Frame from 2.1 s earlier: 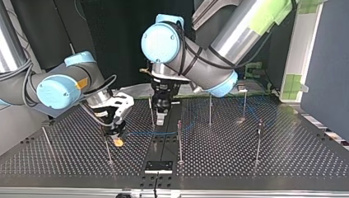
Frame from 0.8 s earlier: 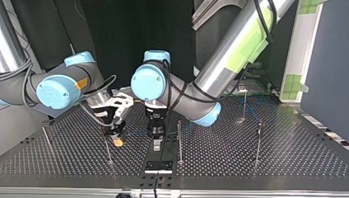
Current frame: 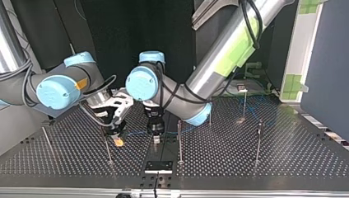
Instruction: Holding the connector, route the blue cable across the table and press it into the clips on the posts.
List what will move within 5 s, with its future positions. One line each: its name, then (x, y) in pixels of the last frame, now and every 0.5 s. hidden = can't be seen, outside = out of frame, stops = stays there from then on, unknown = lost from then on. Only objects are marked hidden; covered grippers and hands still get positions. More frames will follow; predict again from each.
blue cable with connector: (195, 117) (195, 116) (195, 115) (196, 114) (197, 113) (197, 111) (198, 110) stops
robot's left gripper: (157, 141) (158, 138) (159, 134) (158, 132) (161, 128) (161, 127) (167, 118) (168, 104) (171, 92) (171, 86) (167, 94)
robot's right gripper: (123, 137) (123, 137) (123, 137) (123, 135) (127, 124) (131, 114) (131, 104) (130, 96) (130, 92) stops

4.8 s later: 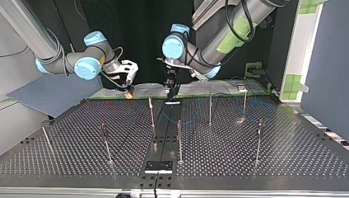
robot's left gripper: (167, 92) (165, 99) (166, 105) (170, 114) (170, 113) (167, 107) (158, 95) (143, 88) (144, 86) (136, 92) (135, 93)
robot's right gripper: (131, 92) (128, 96) (125, 97) (119, 103) (117, 105) (115, 105) (111, 104) (106, 103) stops

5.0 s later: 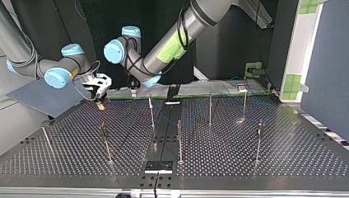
blue cable with connector: (195, 112) (195, 112) (195, 112) (195, 112) (195, 112) (195, 113) (192, 114) (190, 115) stops
robot's left gripper: (135, 93) (134, 99) (137, 102) (137, 105) (134, 105) (133, 106) (123, 112) (119, 111) (118, 109) (119, 116) (124, 125)
robot's right gripper: (105, 103) (105, 103) (105, 104) (105, 104) (105, 104) (101, 108) (89, 116) (79, 119) (83, 119) (78, 124) (78, 127)

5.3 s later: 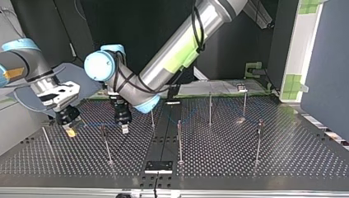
robot's left gripper: (126, 132) (130, 134) (129, 136) (126, 131) (123, 127) (112, 114) (117, 120) (122, 124) (133, 126) (125, 112) (133, 100)

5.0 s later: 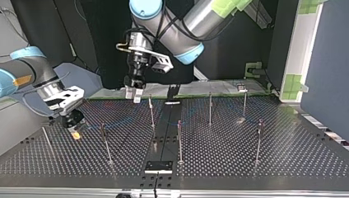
robot's left gripper: (133, 100) (141, 93) (161, 96) (190, 98) (196, 89) (189, 68) (195, 55) (204, 43) stops

